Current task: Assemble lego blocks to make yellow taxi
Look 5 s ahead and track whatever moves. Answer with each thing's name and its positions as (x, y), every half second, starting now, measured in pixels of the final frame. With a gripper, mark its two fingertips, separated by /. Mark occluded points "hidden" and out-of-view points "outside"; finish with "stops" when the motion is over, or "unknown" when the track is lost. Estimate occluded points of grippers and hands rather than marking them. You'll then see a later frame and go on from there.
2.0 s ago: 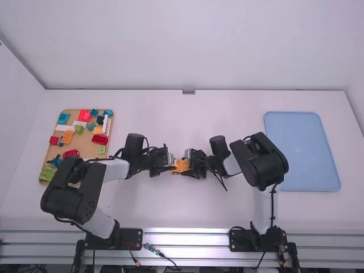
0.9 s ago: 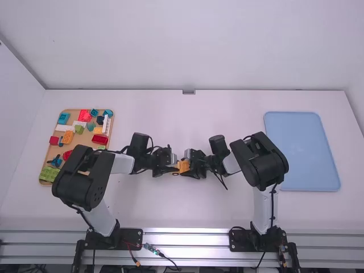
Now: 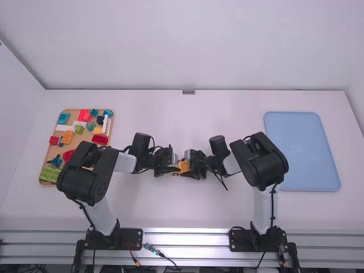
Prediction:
robot's left gripper: (180, 163)/(180, 169) (179, 157)/(180, 176) (179, 162)/(179, 162) (178, 162)/(178, 162) (179, 163)/(179, 163) (180, 163)/(180, 163) (179, 163)/(179, 163) (173, 152)/(173, 152) (151, 123)/(163, 144) (139, 112)/(156, 129) (86, 106)/(110, 104)
robot's right gripper: (181, 173)/(182, 161) (182, 173)/(182, 161) (181, 173)/(182, 161) (181, 173)/(182, 161) (182, 173)/(182, 161) (182, 172)/(183, 160) (182, 172)/(183, 160) (182, 172)/(183, 160) (182, 177)/(184, 156) (189, 176)/(194, 157) (194, 168)/(202, 147)

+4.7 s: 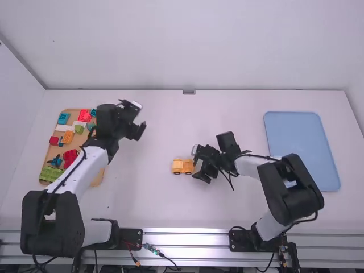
robot's left gripper: (126, 111)/(146, 125) (73, 109)/(95, 99) (90, 107)/(108, 96) (82, 116)/(97, 99) (84, 121)/(96, 105) (90, 130)/(97, 116) (95, 132)/(99, 122) (95, 133)/(99, 123) (99, 135)/(102, 126) (101, 135)/(105, 127) (102, 133)/(105, 127)
robot's right gripper: (193, 176)/(198, 156) (195, 165)/(204, 145) (194, 163)/(204, 143) (193, 159)/(203, 139) stops

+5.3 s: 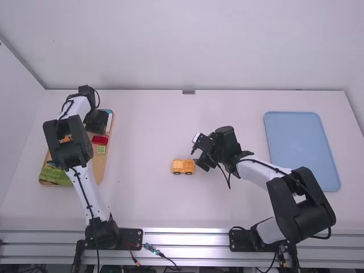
yellow lego brick: hidden hidden hidden hidden hidden (153, 139) (169, 140) (177, 142) stops
robot's left gripper: (102, 132)/(104, 129) (102, 134)/(104, 130) (102, 136)/(104, 131) (95, 130)/(98, 126) (107, 129)/(111, 125) (151, 140)/(155, 143) (173, 143)/(173, 148) (181, 141)/(181, 147) stops
robot's right gripper: (195, 159)/(205, 139) (195, 158)/(205, 138) (194, 158)/(205, 138) (194, 158)/(205, 138) (194, 157)/(204, 137) (189, 146)/(202, 129) (186, 151)/(189, 129) (182, 149)/(183, 131) (181, 149)/(181, 132) (178, 149)/(178, 135) (178, 145)/(178, 139)

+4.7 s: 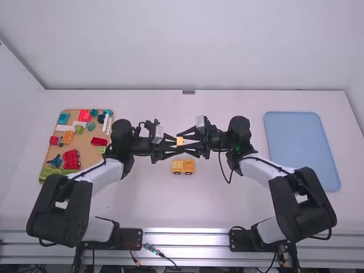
yellow lego brick: (180, 143) (180, 143) (190, 134) (201, 146) (212, 159) (216, 165) (215, 166) stops
robot's left gripper: (183, 143)/(183, 149) (183, 138)/(183, 154) (173, 130)/(176, 151) (155, 127)/(167, 135) (147, 114)/(160, 129) (144, 112)/(156, 130) (143, 113)/(156, 130) (149, 118)/(157, 140) (162, 137)/(165, 161) (174, 149)/(174, 173) (181, 152)/(180, 174)
robot's right gripper: (178, 147)/(178, 136) (178, 144)/(178, 138) (187, 134)/(188, 128) (199, 133)/(203, 128) (210, 155)/(211, 150) (211, 171)/(212, 165) (210, 178)/(211, 158) (207, 168)/(209, 146) (212, 167)/(216, 144) (211, 178)/(216, 156) (211, 175)/(215, 153)

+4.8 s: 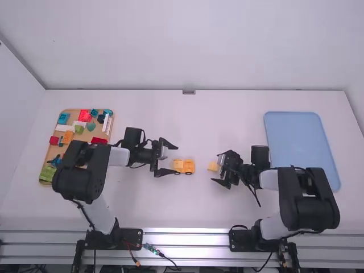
robot's left gripper: (179, 149)/(178, 172) (179, 156)/(179, 178) (183, 159)/(184, 181) (184, 158)/(185, 179) (186, 158)/(186, 174) (185, 163)/(185, 175) stops
robot's right gripper: (212, 177)/(217, 155) (210, 175)/(215, 153) (210, 175)/(215, 154) (210, 176)/(215, 154) (210, 176)/(215, 156) (211, 176)/(215, 157) (209, 174)/(212, 159) (209, 170)/(212, 158) (210, 171)/(212, 162) (210, 168)/(211, 163) (208, 168)/(209, 162)

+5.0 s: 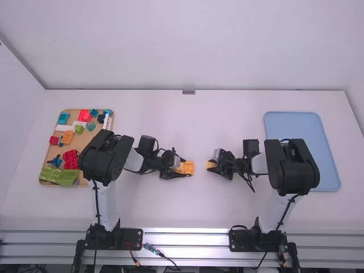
yellow lego brick: (211, 165) (204, 165) (196, 164) (191, 164) (189, 165) (188, 165) stops
robot's right gripper: (208, 168)/(209, 162) (202, 166)/(203, 160) (195, 168)/(195, 162) (190, 166)/(190, 159) (186, 168)/(186, 162) (187, 168)/(186, 161) (186, 165)/(186, 159) (184, 165)/(185, 159) (185, 168)/(185, 161) (188, 167)/(188, 161) (185, 167)/(185, 161)

